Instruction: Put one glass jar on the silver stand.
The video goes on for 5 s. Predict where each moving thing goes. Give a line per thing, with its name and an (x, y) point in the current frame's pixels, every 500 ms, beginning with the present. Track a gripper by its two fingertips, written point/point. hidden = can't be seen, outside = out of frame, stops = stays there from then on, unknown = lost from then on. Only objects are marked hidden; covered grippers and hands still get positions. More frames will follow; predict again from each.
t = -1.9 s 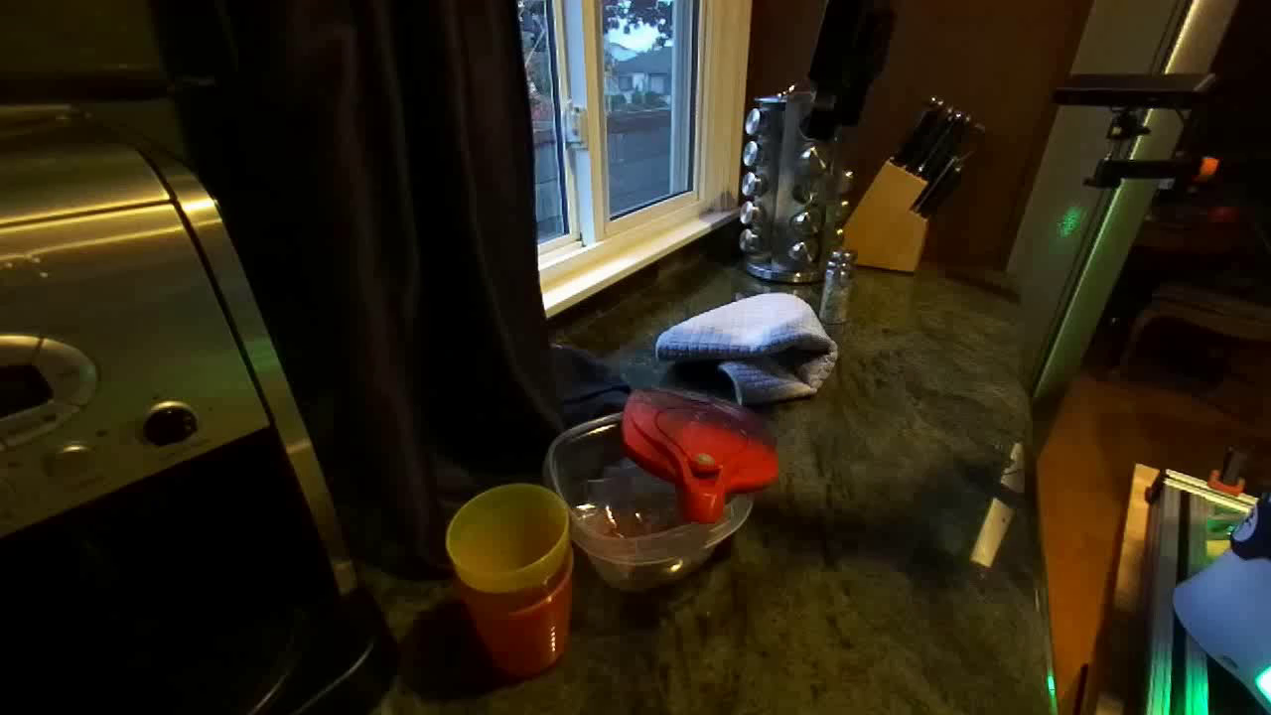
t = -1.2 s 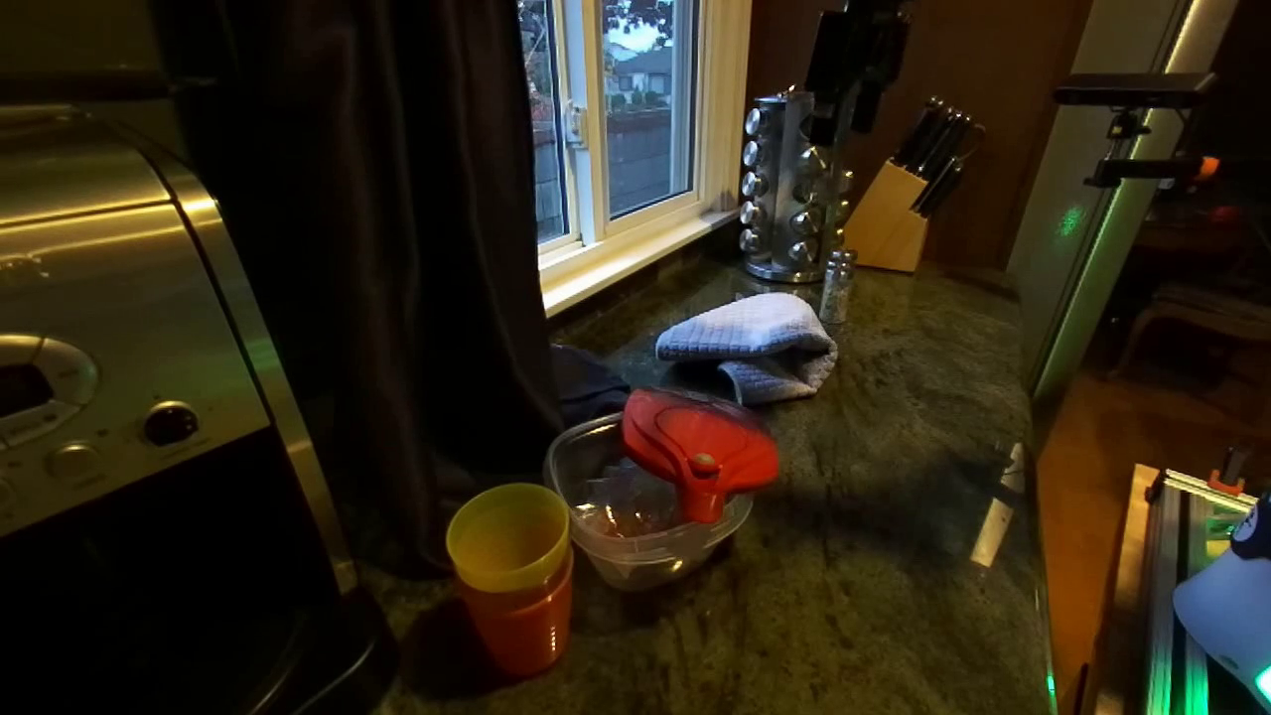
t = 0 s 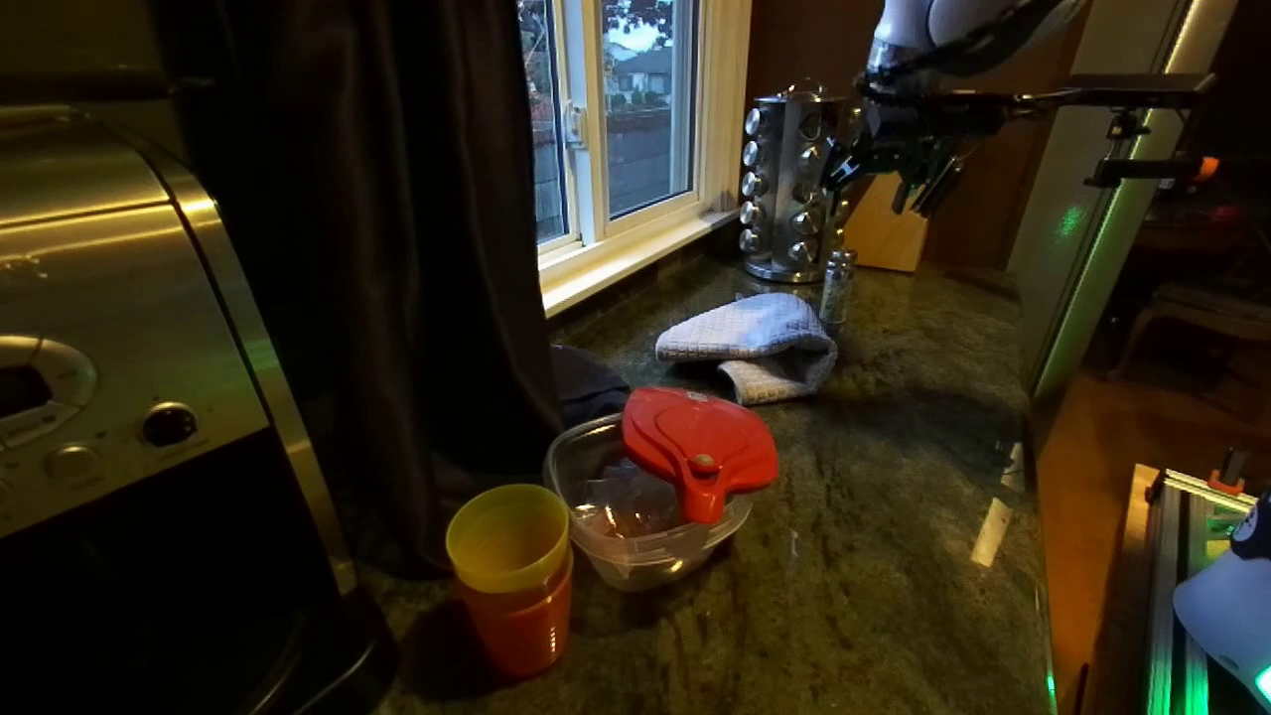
glass spice jar: (834, 290) (834, 290) (834, 290) (834, 290) (834, 290) (834, 290) (835, 289) (832, 277) (824, 240) (813, 175) (840, 135)
gripper: (895, 211)/(834, 214) (904, 226)/(843, 232) (901, 235)/(840, 240) (883, 257)/(826, 259) (874, 268)/(818, 269) (869, 273)/(815, 273) (859, 280)/(824, 280) (851, 280)/(823, 280) (844, 234)/(814, 232) (836, 161)/(808, 155) (868, 123)/(841, 114)

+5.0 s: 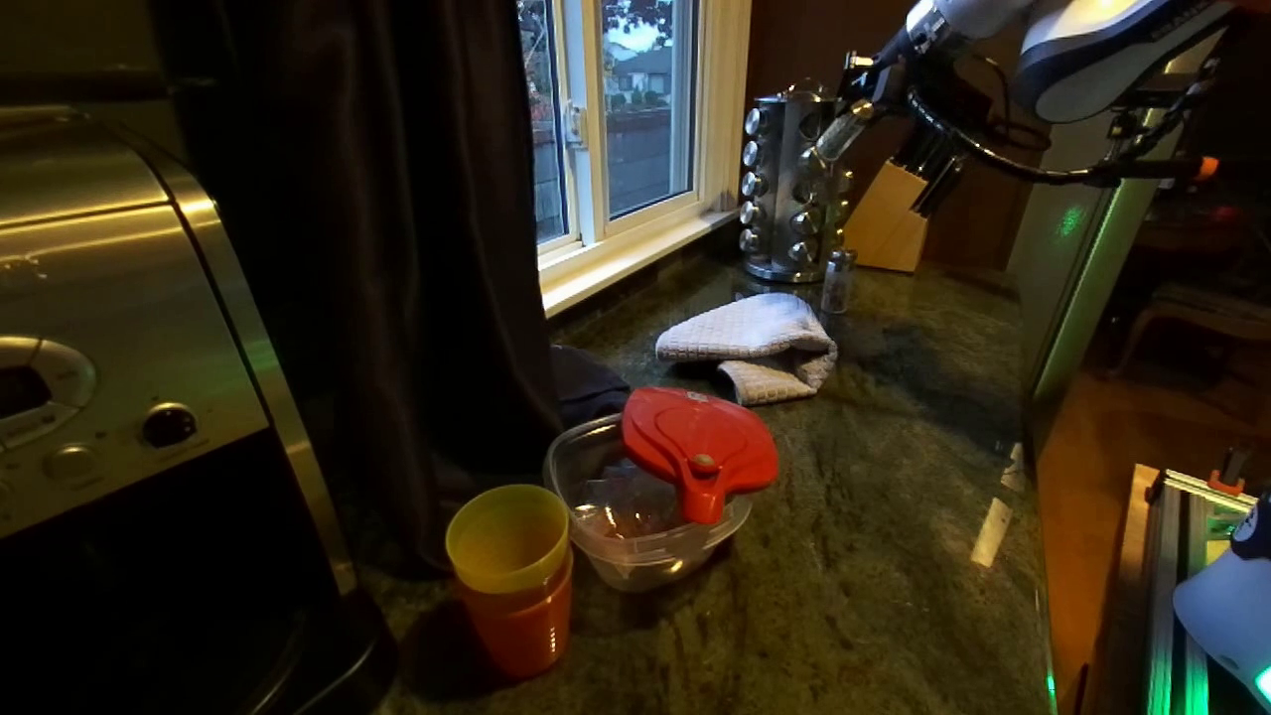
glass spice jar: (840, 135) (851, 113) (846, 104) (840, 96) (832, 113) (821, 117) (822, 119) (822, 119) (822, 120) (821, 121) (796, 108)
gripper: (868, 123)/(841, 114) (878, 101)/(850, 93) (871, 90)/(843, 82) (867, 85)/(839, 78) (856, 103)/(829, 99) (844, 107)/(817, 104) (844, 110)/(818, 108) (845, 107)/(819, 106) (847, 107)/(821, 107) (847, 106)/(821, 107) (821, 90)/(795, 92)

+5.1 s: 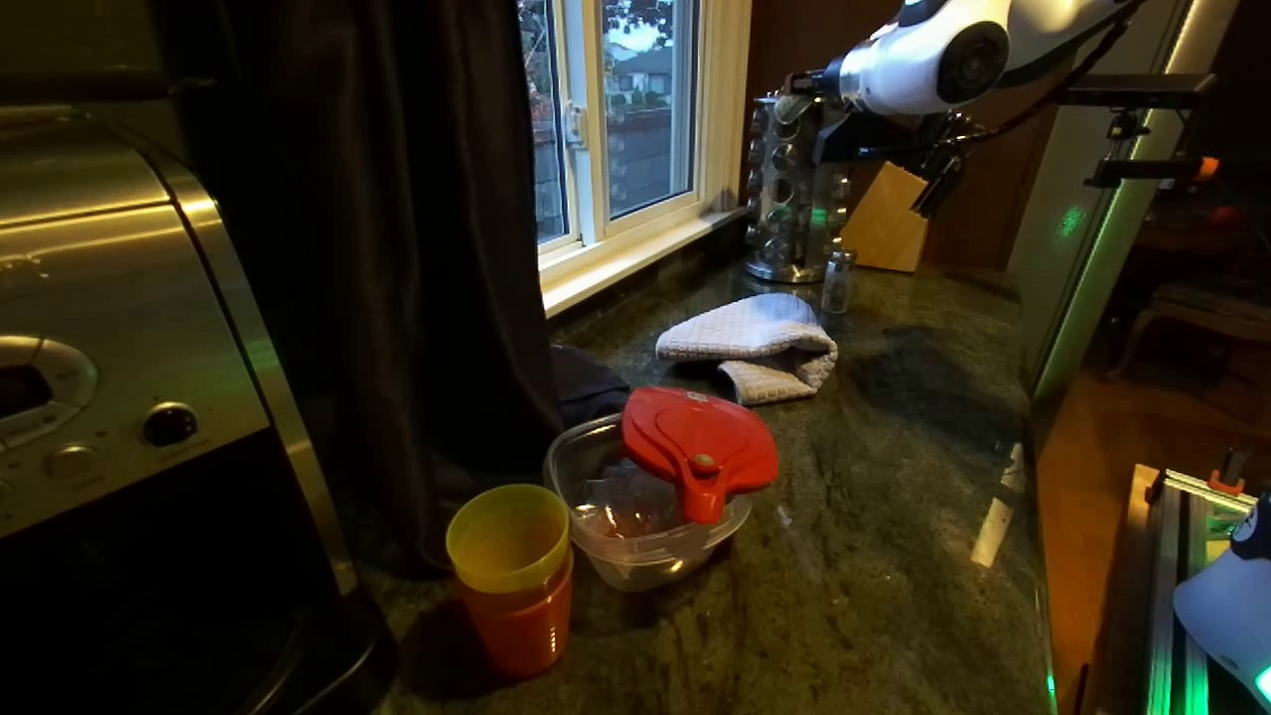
glass spice jar: (792, 105) (800, 111) (814, 127) (816, 135) (816, 133) (818, 137) hidden hidden hidden hidden hidden
gripper: (818, 88)/(792, 90) (824, 93)/(798, 94) (839, 110)/(813, 111) (840, 121)/(813, 121) (842, 114)/(814, 114) (850, 94)/(820, 98) (829, 103)/(799, 108) (812, 110)/(783, 116) (802, 102)/(773, 109) stops

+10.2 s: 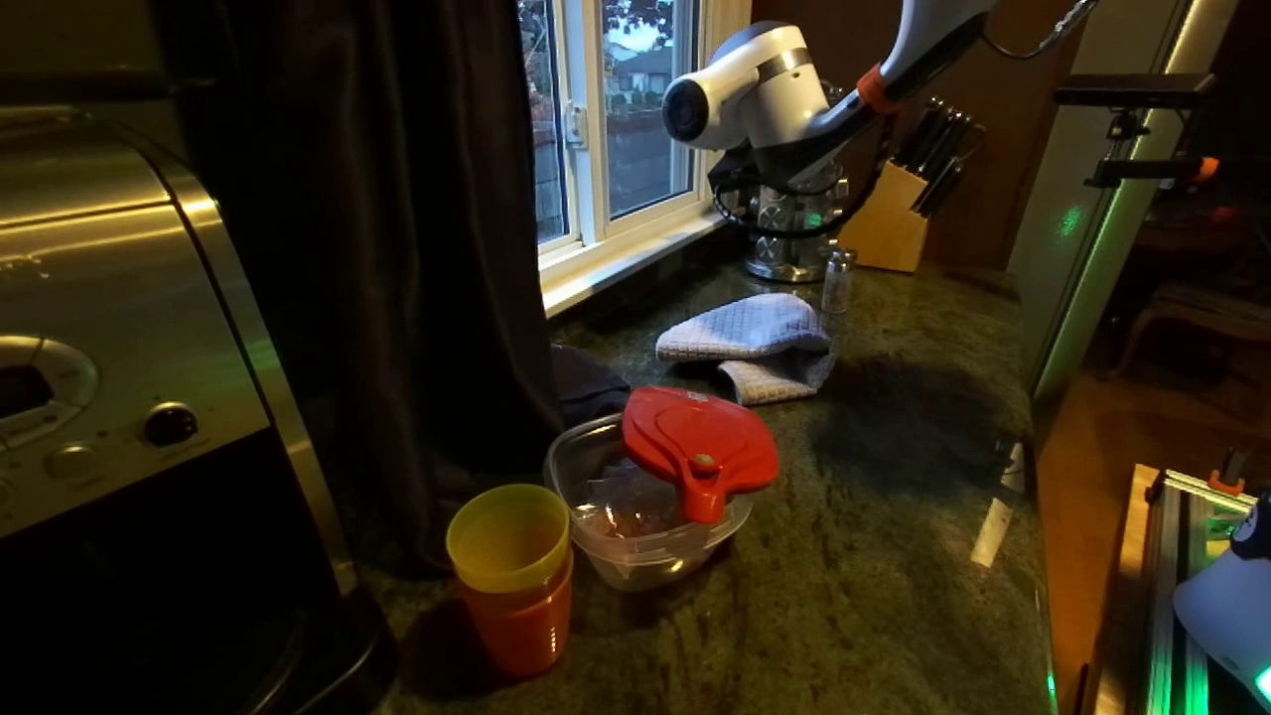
gripper: (788, 118)/(764, 125) (790, 122)/(765, 129) (790, 125)/(765, 130) (788, 123)/(764, 126) (791, 120)/(767, 121) (792, 120)/(767, 120) (802, 116)/(755, 116) (792, 112)/(744, 116) (779, 122)/(747, 129) (766, 136)/(763, 137) (768, 139)/(768, 139)

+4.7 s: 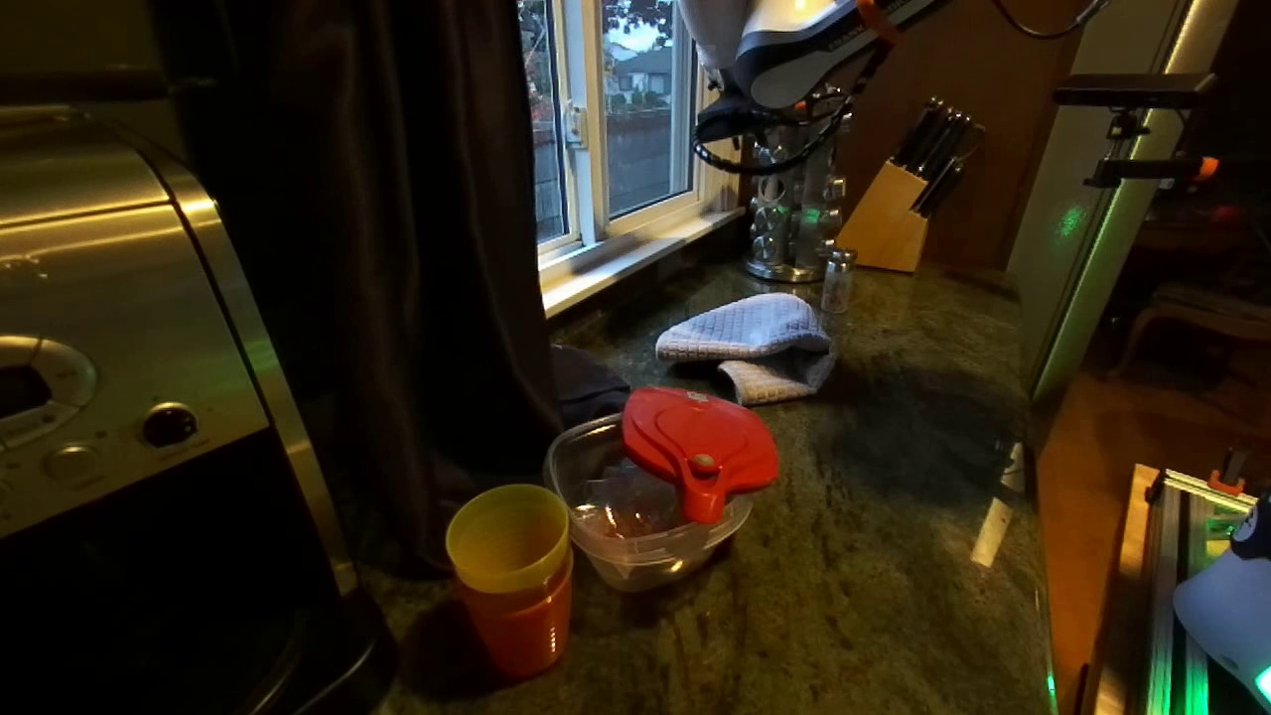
gripper: (766, 139)/(765, 139) (769, 137)/(769, 137) (772, 132)/(771, 132) (766, 123)/(766, 123) (772, 118)/(772, 118) (773, 116)/(773, 116) (765, 120)/(765, 120) (764, 118)/(764, 118) (770, 108)/(770, 107) (771, 110)/(771, 110) (761, 102)/(760, 102)

